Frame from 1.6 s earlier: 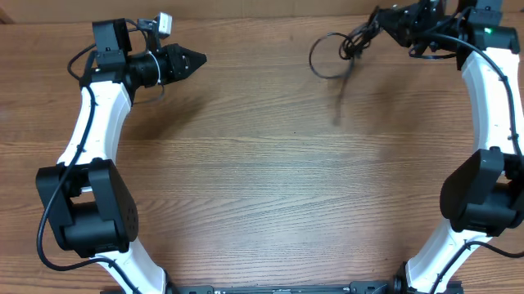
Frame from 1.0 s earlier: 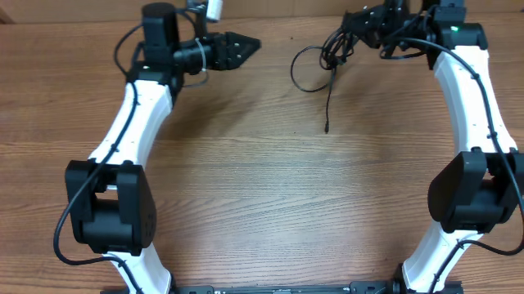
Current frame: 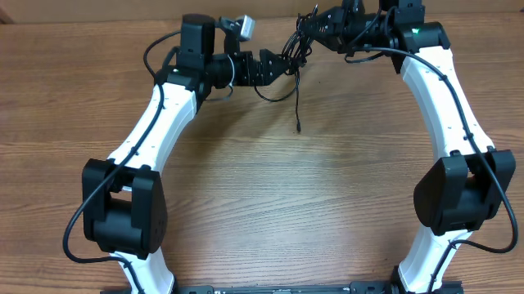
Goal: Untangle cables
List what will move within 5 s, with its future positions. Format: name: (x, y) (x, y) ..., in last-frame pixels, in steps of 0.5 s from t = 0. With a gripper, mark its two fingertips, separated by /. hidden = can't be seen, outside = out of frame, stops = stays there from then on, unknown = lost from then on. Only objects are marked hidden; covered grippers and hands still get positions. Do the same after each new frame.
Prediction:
tangled black cables: (295, 60) (295, 60) (295, 60) (311, 57) (320, 62) (302, 67) (293, 67) (294, 67) (293, 67) (292, 67) (300, 73)
robot's left gripper: (264, 68)/(288, 66) (272, 68)/(272, 68) (263, 77)/(263, 77) (222, 75)/(231, 73) (232, 68)/(259, 65) (272, 57)/(298, 60) (286, 55)/(291, 56) (287, 58)/(287, 58) (279, 50)/(300, 55) (289, 62)/(307, 76) (295, 63)/(295, 63)
robot's right gripper: (303, 29)/(303, 29) (303, 28)/(303, 28) (315, 23)/(315, 23) (336, 20)/(336, 20) (334, 21)/(334, 21) (299, 32)/(299, 32) (300, 32)/(300, 32) (298, 32)/(298, 32) stops

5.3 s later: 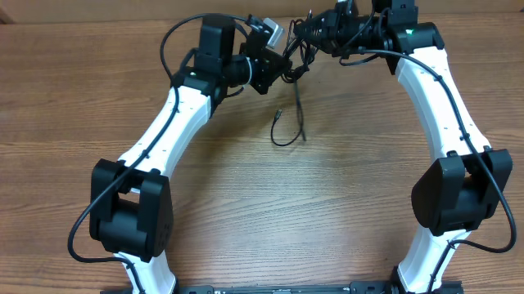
tangled black cables: (296, 70) (320, 74) (324, 77) (310, 73) (292, 65) (294, 55) (297, 49) (305, 56) (313, 54) (311, 54) (297, 59)
robot's left gripper: (287, 63)/(288, 64) (257, 72)/(257, 72) (244, 68)/(246, 69) (257, 58)/(280, 69) (259, 58)/(284, 70) (257, 55)/(283, 67) (255, 56)/(282, 68) (260, 45)/(286, 57) (266, 34)/(289, 45) (275, 38)/(294, 51) (284, 42)/(299, 51)
robot's right gripper: (298, 33)/(298, 33) (321, 40)/(321, 40) (343, 37)/(343, 37) (324, 29)/(324, 29) (302, 37)/(302, 37) (305, 11)/(305, 11) (310, 7)/(310, 7) (318, 2)/(318, 2) (328, 14)/(328, 14) (322, 16)/(322, 16) (302, 23)/(302, 23)

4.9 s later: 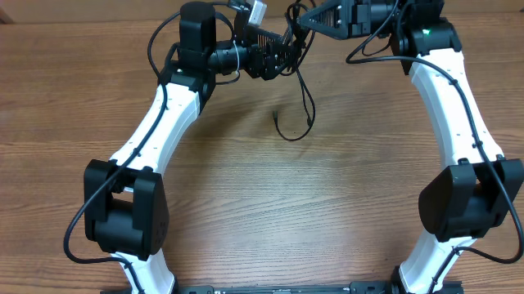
tangled black cables: (297, 59) (293, 58) (289, 58) (285, 59) (289, 56) (289, 66) (289, 75) (289, 79) (289, 67) (289, 53) (290, 51)
robot's left gripper: (282, 41)/(299, 52) (288, 47)/(288, 47) (281, 55)/(281, 55) (270, 61)/(270, 61) (264, 61)/(264, 61) (259, 65)/(259, 65) (253, 73)/(253, 73) (252, 73)/(252, 73) (258, 59)/(259, 59) (268, 48)/(268, 48) (269, 48)/(270, 48)
robot's right gripper: (303, 23)/(303, 23) (302, 21)/(302, 21) (301, 14)/(301, 14) (304, 14)/(304, 14) (328, 24)/(328, 24) (339, 58)/(339, 58) (351, 67)/(351, 67) (351, 66)/(351, 66) (348, 56)/(348, 56) (332, 47)/(332, 47) (319, 42)/(339, 52)

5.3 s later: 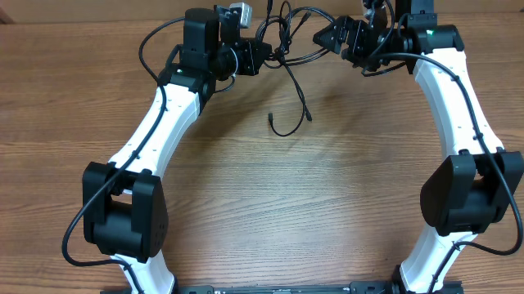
tangled black cables: (291, 51) (291, 51) (279, 63) (266, 78) (265, 91) (266, 91) (267, 91) (270, 82) (271, 32) (266, 20) (266, 22)
robot's left gripper: (269, 48)/(270, 48) (269, 49)/(269, 49) (260, 56)/(261, 56) (248, 56)/(252, 56) (219, 64)/(254, 58) (222, 60)/(258, 56) (241, 76)/(270, 78) (269, 72)/(269, 72) (252, 11)/(252, 11) outside (253, 6)/(253, 5)
robot's right gripper: (317, 40)/(342, 53) (327, 41)/(357, 53) (328, 41)/(358, 53) (328, 41)/(358, 53) (330, 59)/(361, 71) (336, 72)/(370, 82) (328, 59)/(360, 69) (326, 58)/(350, 67) (307, 61)/(327, 76) (266, 68)/(283, 67) (272, 52)/(294, 47)

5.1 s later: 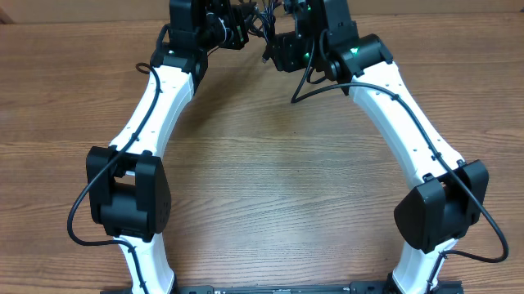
tangled black cables: (266, 23) (269, 22) (263, 22) (254, 19) (260, 12) (265, 15) (272, 20) (283, 18) (272, 10) (253, 13) (252, 15)
robot's left gripper: (255, 6)/(255, 6) outside outside outside outside outside outside outside outside outside outside
robot's right gripper: (270, 51)/(292, 44) (272, 49)/(272, 49) (318, 80)/(318, 80) (295, 53)/(309, 66) (269, 46)/(276, 70) (263, 31)/(265, 44) (310, 83)/(310, 83) (346, 76)/(346, 76) (398, 48)/(407, 59) (265, 49)/(277, 69) (256, 32)/(261, 53)

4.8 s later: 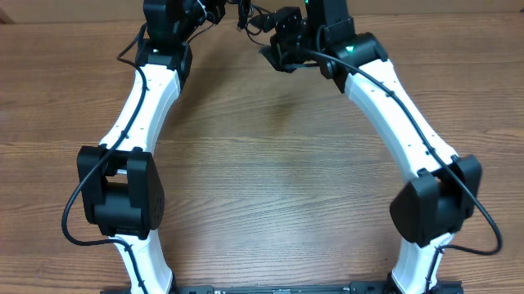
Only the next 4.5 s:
tangled black cables: (251, 15) (254, 15) (252, 15) (257, 20) (262, 26) (265, 29) (264, 28) (266, 31) (270, 31) (275, 33)
robot's right gripper: (255, 26)/(262, 49) (257, 24)/(260, 46) (249, 41)/(249, 45) (298, 105)/(298, 105) (370, 98)/(373, 101) (335, 74)/(344, 82) (288, 57)/(300, 68) (284, 40)/(297, 48) (274, 15)/(284, 23) outside/(286, 9)

